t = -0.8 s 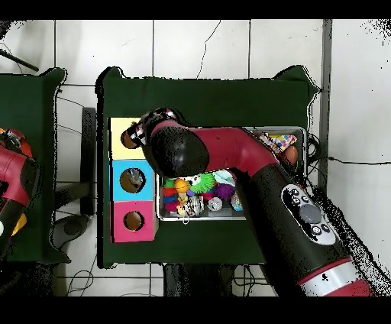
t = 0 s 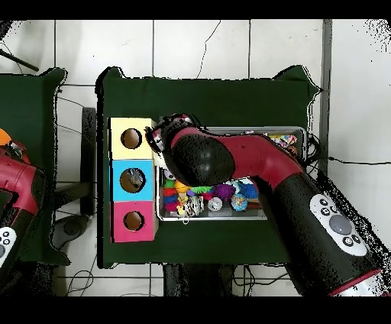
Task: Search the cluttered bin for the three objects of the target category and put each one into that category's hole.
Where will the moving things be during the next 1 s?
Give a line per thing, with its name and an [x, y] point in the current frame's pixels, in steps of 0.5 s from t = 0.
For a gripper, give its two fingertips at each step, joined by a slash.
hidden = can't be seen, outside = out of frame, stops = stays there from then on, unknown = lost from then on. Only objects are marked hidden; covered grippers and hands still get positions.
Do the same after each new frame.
gripper: [155, 128]/[168, 120] [161, 141]/[172, 132] [155, 152]/[165, 142]

